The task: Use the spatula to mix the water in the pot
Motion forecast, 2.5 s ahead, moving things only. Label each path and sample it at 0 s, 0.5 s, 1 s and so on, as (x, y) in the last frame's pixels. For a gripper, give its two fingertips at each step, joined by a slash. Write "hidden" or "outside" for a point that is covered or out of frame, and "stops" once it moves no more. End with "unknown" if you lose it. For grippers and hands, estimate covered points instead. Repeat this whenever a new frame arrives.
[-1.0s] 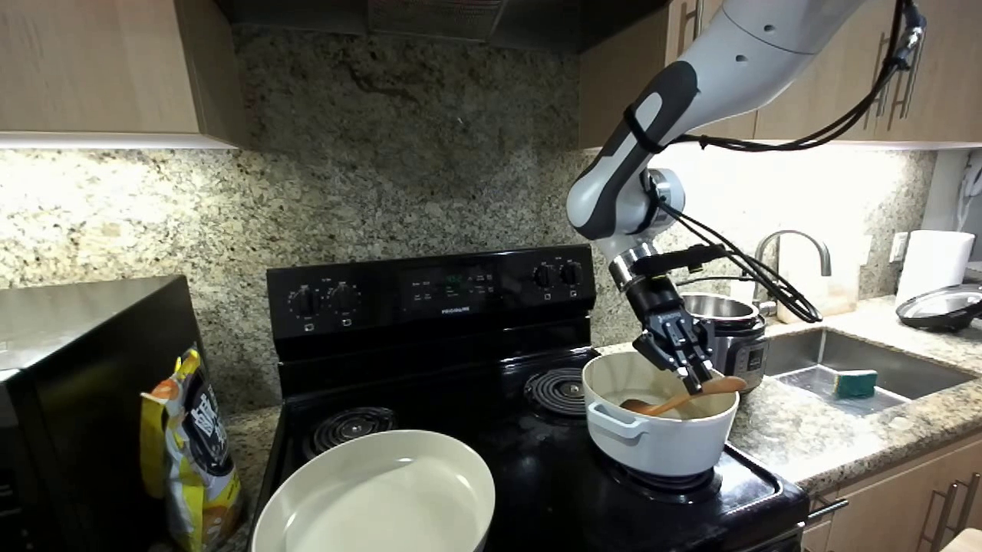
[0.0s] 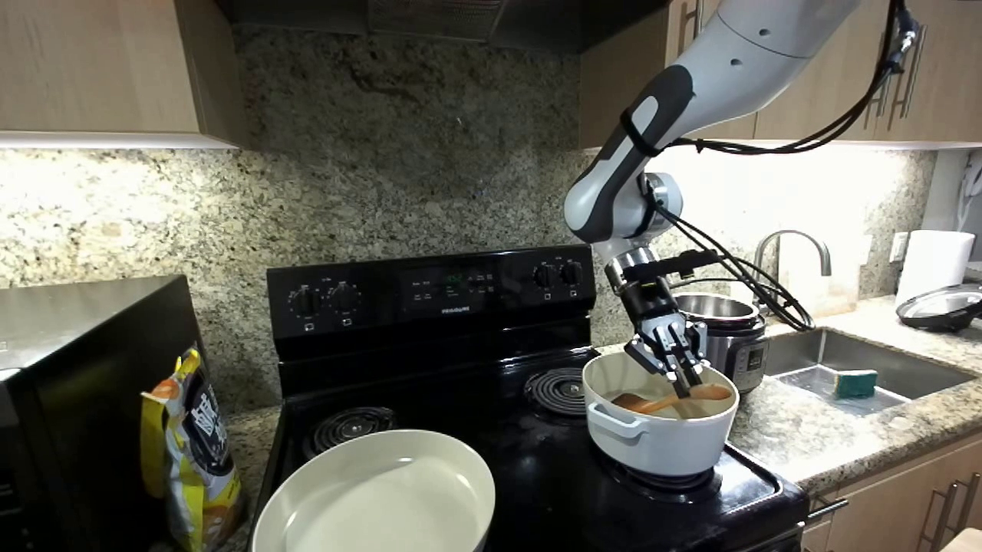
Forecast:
gripper: (699, 394)/(687, 398) (701, 400)/(688, 403) (705, 396)/(679, 402) (708, 386)/(663, 396) (712, 366)/(659, 375) (723, 350)/(669, 356)

